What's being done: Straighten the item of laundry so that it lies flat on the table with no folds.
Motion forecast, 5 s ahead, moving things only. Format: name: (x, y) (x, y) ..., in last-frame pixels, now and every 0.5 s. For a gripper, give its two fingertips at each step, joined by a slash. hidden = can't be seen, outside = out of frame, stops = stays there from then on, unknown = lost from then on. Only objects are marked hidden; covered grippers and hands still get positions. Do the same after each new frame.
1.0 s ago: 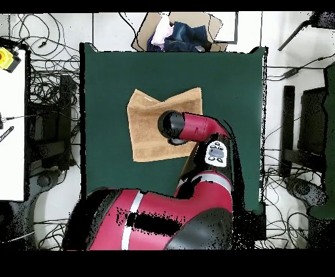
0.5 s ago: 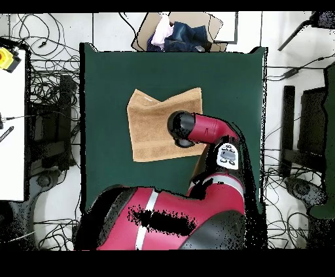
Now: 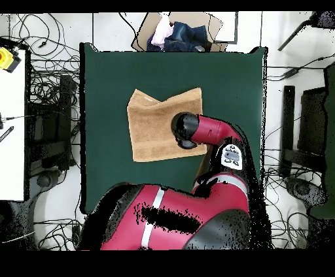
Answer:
tan towel: (166, 127) (166, 127) (166, 127) (167, 128) (172, 130) (173, 131) (173, 131) (174, 132) (175, 132) (176, 133) (181, 136)
gripper: (190, 138)/(190, 138) (190, 138)/(190, 138) (190, 138)/(190, 138) (191, 141)/(191, 141) (194, 152)/(194, 152) (194, 154)/(194, 154) (194, 154)/(194, 154) (195, 153)/(195, 153) (197, 153)/(197, 153) (199, 153)/(199, 153) (205, 155)/(205, 155)

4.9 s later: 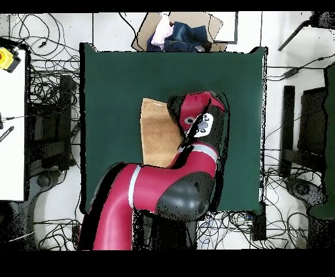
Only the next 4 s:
tan towel: (180, 135) (185, 139) (188, 141) (190, 142) stops
gripper: (204, 154)/(204, 154) (211, 157)/(211, 157) (215, 159)/(215, 159) (217, 160)/(217, 160) (219, 161)/(219, 161) stops

